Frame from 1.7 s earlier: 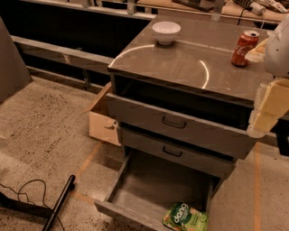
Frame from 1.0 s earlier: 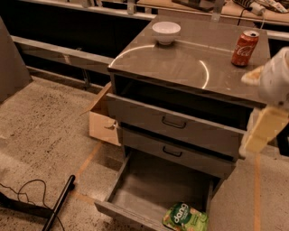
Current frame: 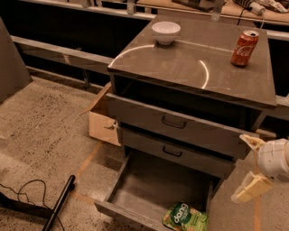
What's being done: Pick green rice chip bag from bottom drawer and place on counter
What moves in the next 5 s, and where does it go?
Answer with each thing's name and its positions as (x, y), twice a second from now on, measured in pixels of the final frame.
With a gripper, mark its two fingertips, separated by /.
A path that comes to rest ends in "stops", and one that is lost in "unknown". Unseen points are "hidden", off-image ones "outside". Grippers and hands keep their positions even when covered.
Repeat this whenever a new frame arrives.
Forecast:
robot gripper: (240, 136)/(233, 199) (240, 142)/(231, 204) (239, 148)/(229, 208) (234, 166)/(221, 220) (229, 184)/(212, 229) (222, 193)/(205, 229) (220, 199)/(202, 229) (213, 202)/(194, 229) (207, 202)/(186, 229) (203, 201)/(181, 229) (201, 200)/(179, 229)

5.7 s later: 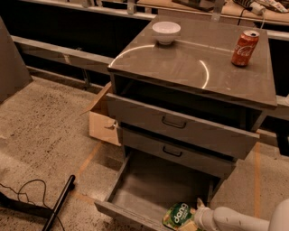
green rice chip bag: (185, 219) (184, 219) (183, 219) (181, 217) (179, 212) (178, 207) (178, 198) (181, 192) (180, 185) (178, 177) (178, 155)
robot gripper: (199, 199)/(177, 229) (193, 204)/(178, 228) (189, 208)/(177, 226) (186, 209)/(177, 223) (185, 203)/(176, 216) (183, 198)/(175, 210) (185, 189)/(177, 201) (189, 183)/(179, 195) (188, 176)/(178, 189) (188, 168)/(177, 181) (189, 144)/(178, 160)

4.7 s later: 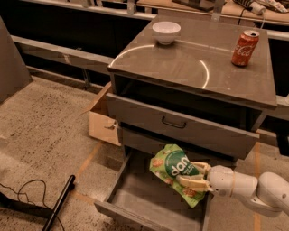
green rice chip bag: (178, 174) (178, 145) (178, 134) (179, 132) (182, 120) (187, 101) (192, 79) (190, 68) (188, 56) (183, 52) (181, 53)
robot gripper: (187, 165)/(177, 179) (190, 134)/(179, 150) (191, 122)/(179, 139) (191, 121)/(179, 137) (195, 108)/(183, 124) (199, 90)/(187, 105) (205, 70)/(191, 83) (202, 59)/(189, 71) (200, 48)/(186, 59) (194, 44)/(182, 54) (191, 41)/(176, 55)

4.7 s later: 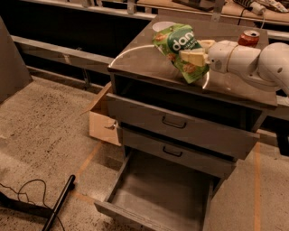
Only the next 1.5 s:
robot gripper: (192, 44)/(180, 54) (191, 40)/(174, 56) (203, 39)/(178, 63) (221, 39)/(187, 71)

